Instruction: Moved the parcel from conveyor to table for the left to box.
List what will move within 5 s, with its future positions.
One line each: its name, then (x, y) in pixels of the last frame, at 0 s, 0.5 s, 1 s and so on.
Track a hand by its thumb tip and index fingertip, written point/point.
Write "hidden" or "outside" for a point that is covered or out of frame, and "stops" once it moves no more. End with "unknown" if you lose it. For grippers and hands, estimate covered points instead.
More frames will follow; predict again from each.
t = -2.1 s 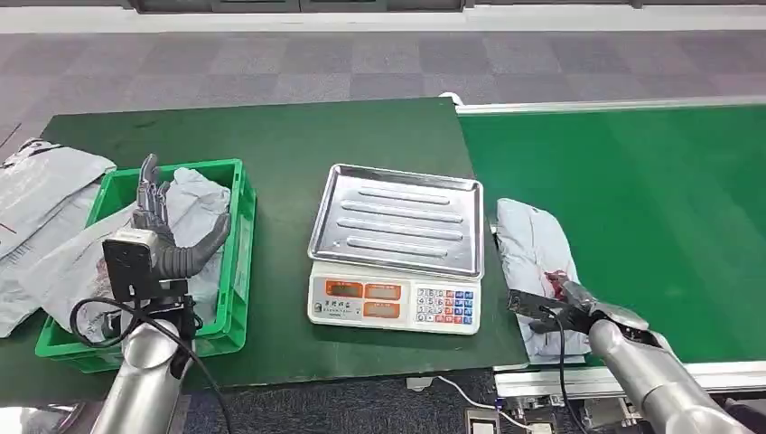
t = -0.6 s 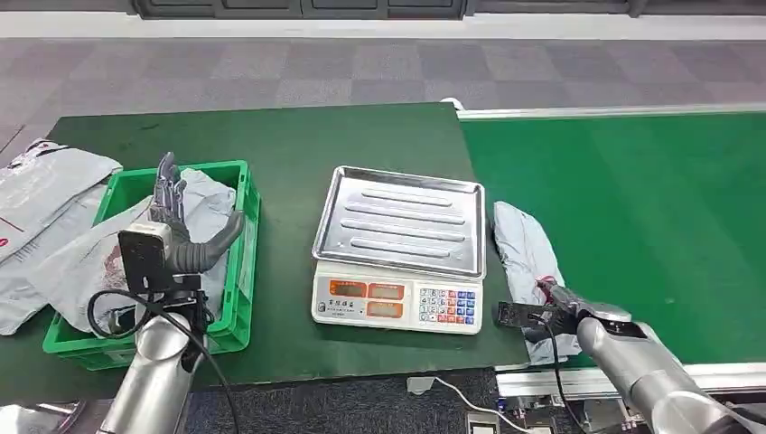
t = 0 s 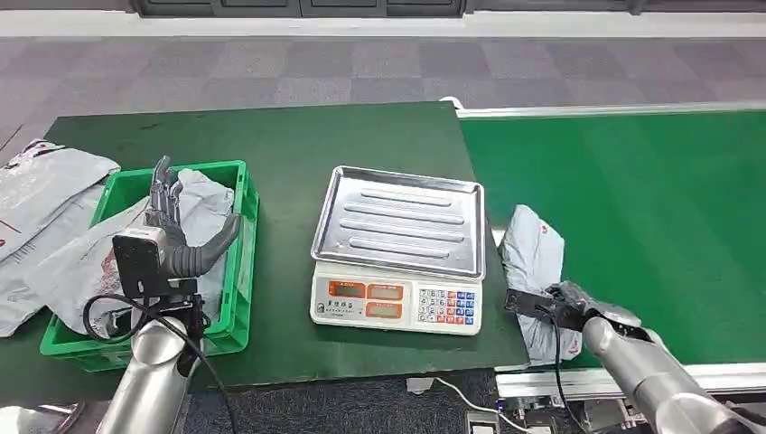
gray plastic parcel with red print: (539, 285) (545, 289) (548, 287) (610, 198) (610, 180) (591, 141) (451, 187) (425, 213) (421, 235) stops
left robot hand: (236, 216)/(165, 157) (236, 216)/(165, 157) (231, 224)/(162, 165) (215, 243)/(135, 186) (215, 241)/(134, 183) (212, 235)/(130, 176) (251, 210)/(187, 146) (269, 200)/(209, 134) (276, 198)/(218, 133) (276, 215)/(215, 150) (286, 209)/(226, 137)
right robot hand: (530, 303)/(551, 289) (533, 306)/(551, 295) (535, 303)/(555, 293) (621, 211)/(643, 192) (624, 194)/(648, 173) (612, 156)/(633, 134) (462, 189)/(481, 168) (436, 224)/(457, 200) (429, 243)/(456, 212) (432, 221)/(461, 165) (449, 180)/(481, 115)

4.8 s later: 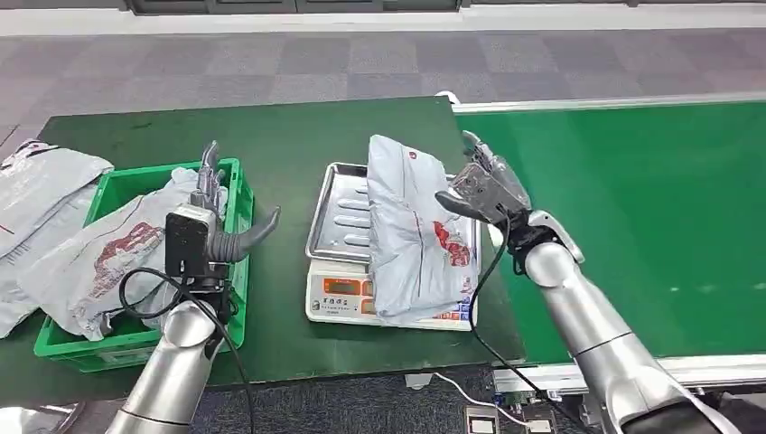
gray plastic parcel with red print: (419, 234) (419, 234) (419, 234) (419, 234) (419, 234) (416, 234) (406, 240) (390, 248) stops
left robot hand: (278, 210)/(214, 141) (299, 207)/(243, 131) (381, 215)/(352, 137) (448, 260)/(449, 179) (446, 275)/(461, 210) (444, 276)/(458, 219) (430, 274)/(439, 241) (420, 272)/(429, 244) (423, 269)/(432, 238) (431, 265)/(438, 220) (436, 268)/(444, 210)
right robot hand: (437, 195)/(466, 133) (467, 157)/(505, 89) (543, 139)/(594, 88) (566, 140)/(615, 97) (572, 137)/(620, 96) (574, 137)/(620, 97) (573, 134)/(615, 91) (569, 132)/(610, 85) (569, 132)/(611, 85) (569, 136)/(610, 90) (569, 135)/(609, 91)

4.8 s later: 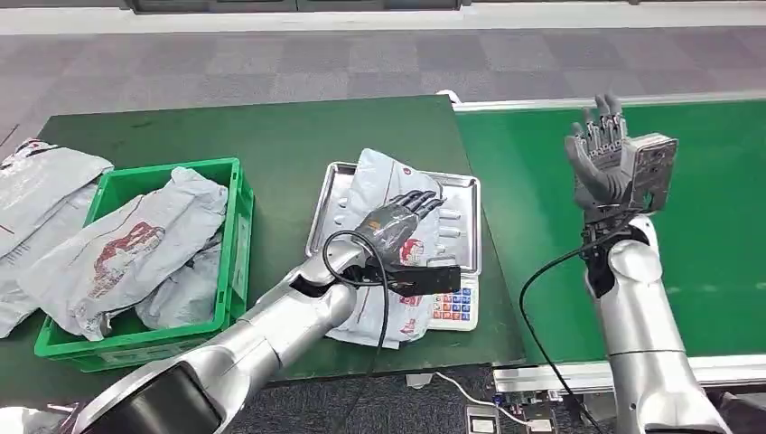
gray plastic parcel with red print: (385, 249) (385, 251) (385, 253) (386, 257) (388, 263) (391, 265) (394, 266) (405, 243) (284, 166) (228, 158) (190, 175)
left robot hand: (439, 263)/(444, 200) (432, 277)/(443, 224) (425, 292)/(442, 247) (422, 292)/(439, 258) (420, 288)/(436, 265) (423, 281)/(439, 253) (427, 272)/(443, 236) (434, 233)/(443, 194) (326, 163)/(313, 118) (268, 149)/(246, 105) (215, 168)/(189, 127)
right robot hand: (569, 138)/(609, 95) (569, 132)/(609, 87) (570, 126)/(608, 78) (554, 119)/(593, 70) (535, 112)/(574, 62) (530, 112)/(566, 60) (528, 114)/(562, 60) (533, 121)/(567, 69) (541, 123)/(578, 77) (549, 128)/(585, 83) (558, 138)/(592, 92)

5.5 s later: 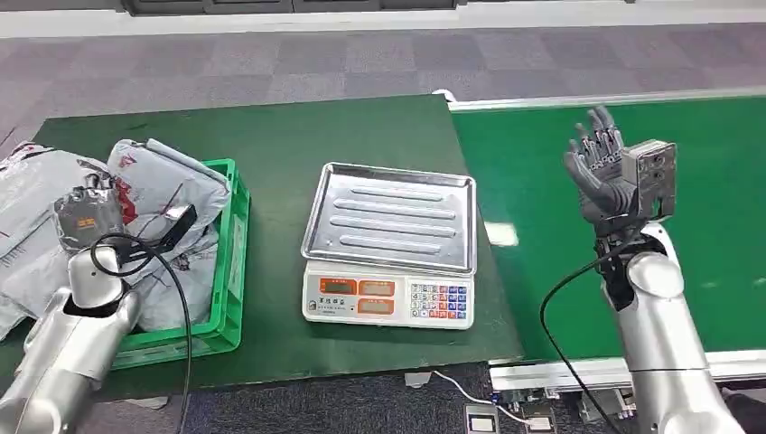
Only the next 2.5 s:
gray plastic parcel with red print: (144, 198) (188, 182) (194, 183) stops
left robot hand: (142, 213)/(113, 177) (105, 206)/(59, 141) (119, 186)/(80, 115) (196, 164)/(142, 96) (278, 146)/(216, 82) (363, 145)/(312, 85)
right robot hand: (569, 155)/(601, 107) (573, 179)/(607, 127) (565, 180)/(600, 126) (566, 163)/(607, 107) (557, 142)/(603, 87) (517, 117)/(563, 68)

